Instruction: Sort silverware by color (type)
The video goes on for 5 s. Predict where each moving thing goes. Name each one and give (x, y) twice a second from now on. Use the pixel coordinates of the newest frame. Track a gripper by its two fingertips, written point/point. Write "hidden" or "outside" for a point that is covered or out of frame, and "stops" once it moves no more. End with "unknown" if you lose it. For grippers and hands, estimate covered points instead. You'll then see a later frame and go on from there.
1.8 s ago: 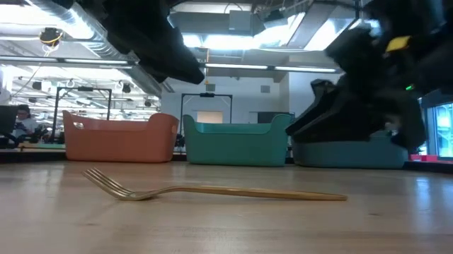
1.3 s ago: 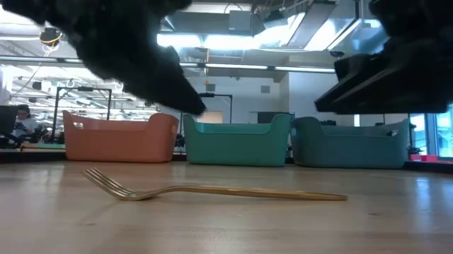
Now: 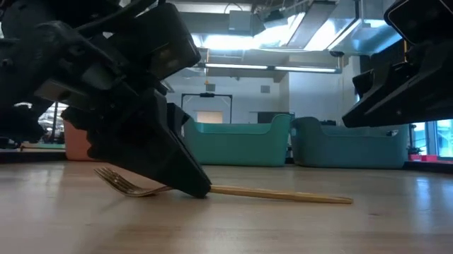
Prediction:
gold fork: (217, 190) (197, 156) (177, 122) (159, 91) (134, 102) (116, 124) hidden hidden hidden hidden hidden
robot's left gripper: (201, 195)/(200, 196) (194, 100)/(194, 99) (172, 95)/(172, 95) (155, 91)/(155, 91) (135, 100)/(136, 100) (124, 128)/(124, 129) (124, 125)/(127, 127) (152, 100)/(154, 99) (132, 87)/(132, 81) outside outside
robot's right gripper: (366, 121)/(348, 123) (336, 122)/(327, 120) (299, 151)/(297, 146) (278, 153)/(275, 149) (278, 154)/(274, 150) (269, 140)/(265, 136) (264, 138)/(261, 136) (265, 133)/(261, 131) (281, 129)/(272, 127) (300, 125)/(287, 124) (303, 125)/(289, 123)

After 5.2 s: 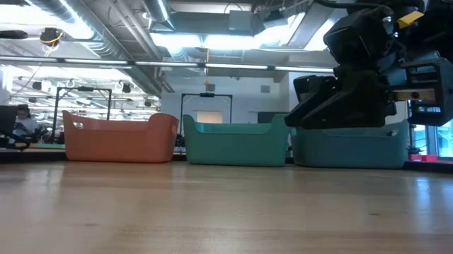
slender gold utensil: hidden hidden (10, 111) (43, 113) (85, 116) (126, 118) hidden hidden hidden hidden hidden
robot's left gripper: outside outside outside (131, 59)/(131, 59) (154, 79)/(154, 79) (154, 107)/(154, 107) (139, 129)/(139, 129) (143, 120)/(144, 123) (175, 88)/(176, 87) (169, 82)/(168, 80) (158, 88)/(158, 85)
robot's right gripper: (303, 124)/(289, 123) (298, 125)/(286, 123) (299, 127)/(287, 126) (305, 136)/(292, 135) (296, 145)/(287, 141) (300, 157)/(291, 151) (290, 156)/(283, 151) (290, 155)/(283, 150) (287, 112)/(281, 111) (284, 114)/(281, 115) (297, 115)/(296, 115)

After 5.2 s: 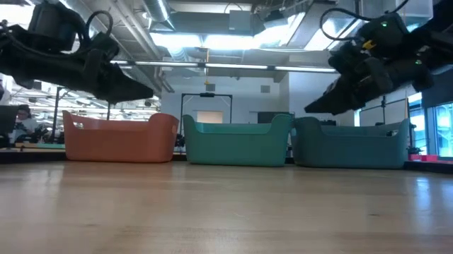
robot's left gripper: (154, 95)/(153, 93) (146, 86)/(145, 84) (135, 81)/(133, 78) (125, 80)/(124, 77) (122, 74)/(119, 71) stops
robot's right gripper: (304, 109)/(304, 109) (321, 104)/(321, 104) (330, 98)/(330, 98) (335, 97)/(335, 97) (342, 96)/(341, 96) (342, 95)/(342, 95) (345, 92)/(345, 93) (349, 76)/(349, 76) stops

